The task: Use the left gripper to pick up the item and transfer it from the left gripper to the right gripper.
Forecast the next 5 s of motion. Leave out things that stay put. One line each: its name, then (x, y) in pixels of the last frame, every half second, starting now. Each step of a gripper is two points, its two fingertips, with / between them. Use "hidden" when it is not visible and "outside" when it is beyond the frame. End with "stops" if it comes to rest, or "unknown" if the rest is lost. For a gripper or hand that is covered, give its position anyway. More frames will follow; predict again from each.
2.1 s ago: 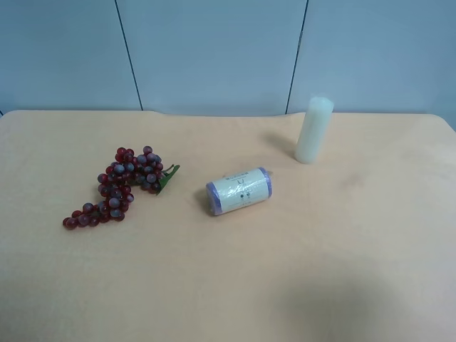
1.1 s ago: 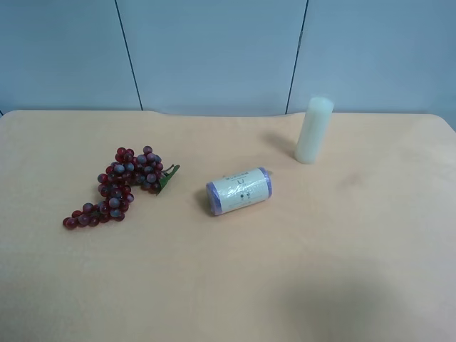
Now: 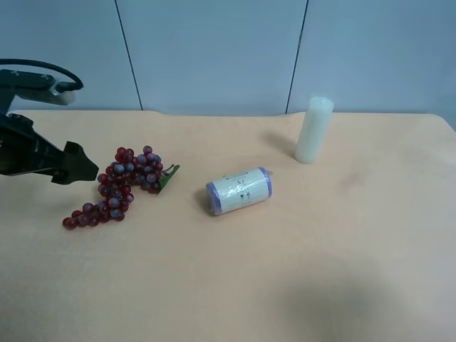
bunch of red grapes: (120, 186) (120, 186) (120, 186) (116, 181) (109, 174) (102, 166) (95, 147) (108, 137) (172, 176) (204, 173) (213, 167)
left gripper: (97, 174)/(78, 146) (120, 189)/(109, 163) (126, 204)/(119, 182) (121, 197)/(117, 179) (113, 176)/(109, 162) (104, 156)/(102, 144) (96, 126)/(95, 116) (105, 114)/(105, 104) (169, 158)/(167, 147) (197, 159)/(195, 148) (203, 151)/(201, 140)
right gripper: outside outside outside outside outside outside outside outside outside (441, 253)/(455, 207) (380, 204)/(421, 155)

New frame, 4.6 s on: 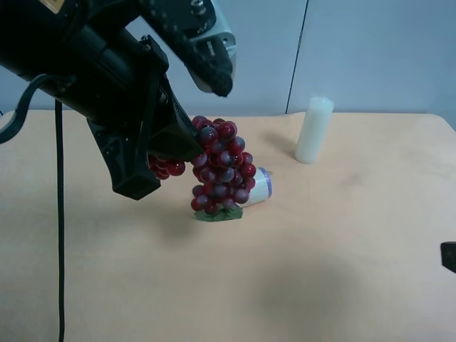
bunch of red grapes: (210, 167) (214, 167) (214, 169) (204, 163) (198, 163) (194, 163) (191, 161) (185, 161) stops
left gripper: (202, 154)/(199, 143) (204, 150)/(202, 139) (204, 150)/(202, 138) (204, 148)/(202, 137) (203, 146)/(200, 135) (201, 142)/(199, 131) (194, 152)/(187, 121) (180, 173)/(164, 108) (118, 160)/(85, 78) outside outside
right gripper: (441, 253)/(455, 207) (355, 187)/(405, 137) (252, 187)/(284, 128) (207, 199)/(234, 133) (175, 201)/(198, 140) (166, 189)/(181, 155) (168, 180)/(176, 164) stops

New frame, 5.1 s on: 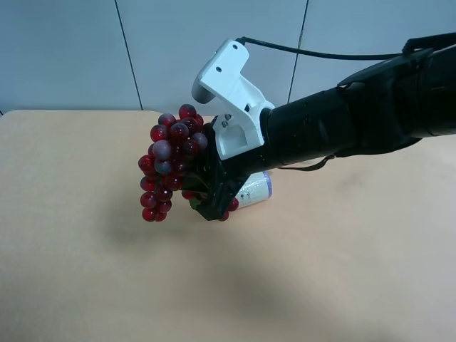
bunch of red grapes: (182, 162) (182, 161) (187, 155) (213, 129) (293, 170) (386, 170) (387, 173) (371, 185) (347, 201) (343, 204) (343, 204)
right gripper: (170, 180)/(177, 164) (170, 179)/(177, 163) (175, 173)/(182, 158) (199, 149)/(204, 134) (269, 186)/(276, 166) (361, 179)/(359, 159) (363, 176)/(355, 157) (350, 186)/(339, 167) (368, 192)/(328, 184) (411, 162)/(352, 164) (450, 170)/(430, 165)

